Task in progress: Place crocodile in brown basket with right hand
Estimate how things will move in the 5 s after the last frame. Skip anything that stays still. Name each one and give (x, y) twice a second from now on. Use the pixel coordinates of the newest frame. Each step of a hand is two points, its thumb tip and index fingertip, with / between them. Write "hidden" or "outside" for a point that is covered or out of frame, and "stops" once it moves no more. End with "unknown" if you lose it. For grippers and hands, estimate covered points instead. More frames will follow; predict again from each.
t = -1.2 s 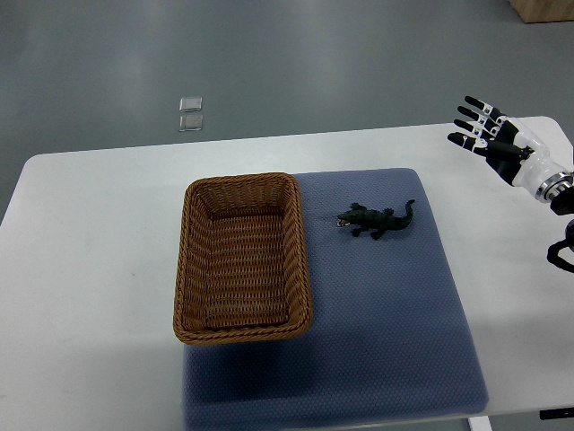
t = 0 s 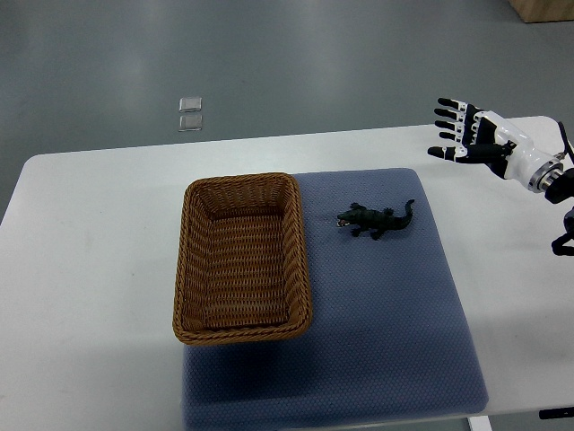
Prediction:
dark green toy crocodile: (377, 220) (377, 220) (377, 220) (377, 220) (377, 220) (377, 220) (377, 221) (377, 220) (375, 214) (371, 202) (364, 183)
white and black robot hand: (429, 151)/(439, 135) (407, 166)/(418, 128) (400, 205)/(378, 154) (401, 227)/(364, 185) (395, 229)/(355, 195) (390, 233)/(351, 202) (391, 234)/(352, 206) (390, 234)/(354, 208) (390, 224)/(358, 206) (386, 210)/(358, 196) (378, 194)/(353, 178)

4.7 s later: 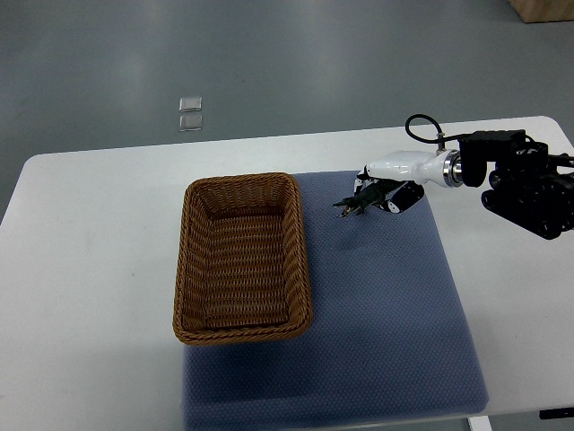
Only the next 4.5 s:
dark green toy crocodile: (369, 196) (361, 174) (347, 155) (261, 169) (231, 207) (209, 239) (218, 248) (221, 256) stops
white and black robot hand: (383, 206)/(356, 190) (374, 186)/(352, 169) (363, 166)/(338, 150) (283, 177)/(252, 162) (252, 214)/(219, 200) (230, 247)/(192, 232) (242, 250)/(196, 224) (263, 202)/(219, 150) (334, 130)/(340, 98) (409, 121)/(428, 108)

